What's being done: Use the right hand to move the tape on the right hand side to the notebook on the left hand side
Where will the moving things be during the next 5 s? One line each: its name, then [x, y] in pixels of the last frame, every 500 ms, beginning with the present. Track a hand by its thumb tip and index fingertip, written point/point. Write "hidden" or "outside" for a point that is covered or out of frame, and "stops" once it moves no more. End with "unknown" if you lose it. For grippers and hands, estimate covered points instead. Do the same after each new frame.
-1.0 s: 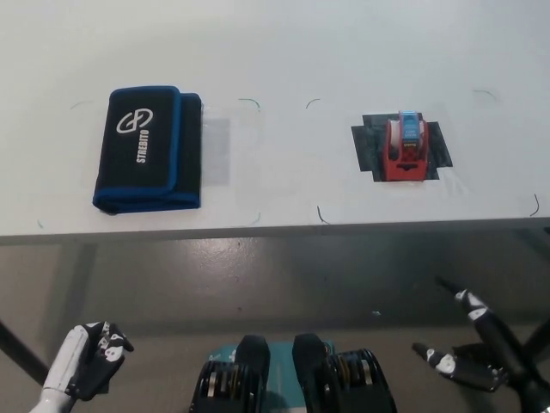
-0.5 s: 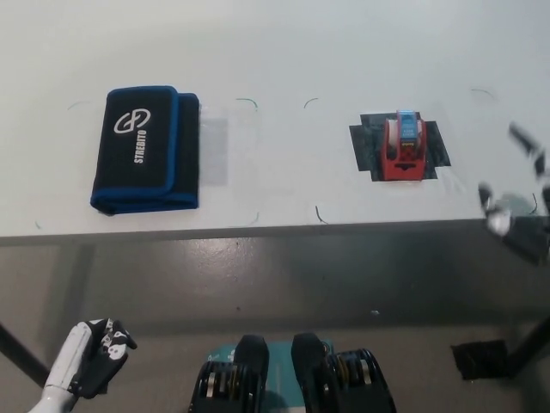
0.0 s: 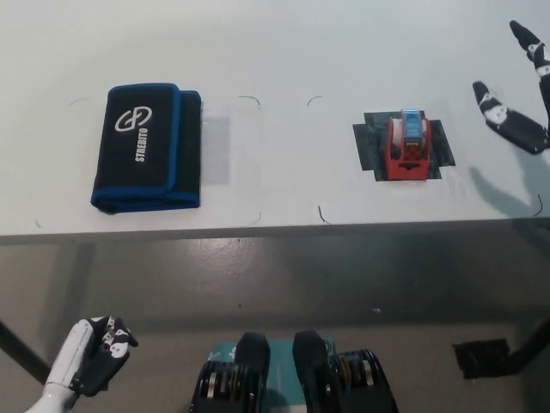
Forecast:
red tape dispenser: [407, 147] [407, 147] [407, 147] [407, 147] [400, 146] [363, 151] [335, 155] [293, 164] [261, 175] [245, 181] [243, 183]
left robot hand: [137, 344]/[119, 321] [136, 347]/[119, 324] [136, 342]/[119, 319] [137, 346]/[119, 322] [137, 347]/[120, 323] [138, 344]/[122, 321] [139, 341]/[123, 318] [141, 337]/[124, 313] [143, 330]/[126, 306] stops
right robot hand: [477, 84]/[512, 23] [459, 73]/[490, 34] [421, 129]/[439, 89] [406, 134]/[429, 102] [395, 132]/[419, 102] [341, 135]/[366, 105] [308, 138]/[333, 108] [266, 148]/[289, 118] [233, 157]/[255, 127] [215, 164]/[237, 132] [214, 166]/[235, 134]

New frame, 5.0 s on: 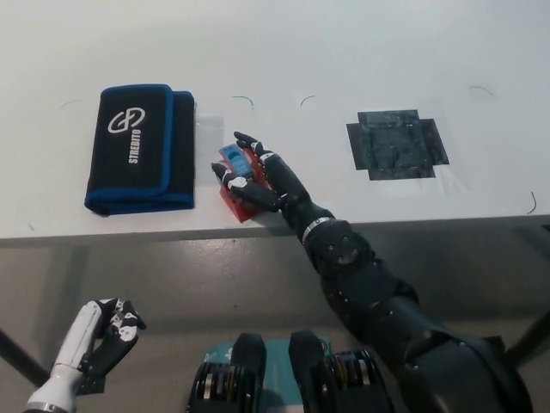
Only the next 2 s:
left robot hand: [144, 328]/[127, 304] [143, 332]/[125, 309] [141, 341]/[125, 318] [141, 331]/[124, 307] [137, 333]/[121, 310]
right robot hand: [214, 166]/[235, 134] [281, 179]/[302, 119] [353, 246]/[379, 173] [394, 336]/[416, 256] [399, 357]/[418, 276]

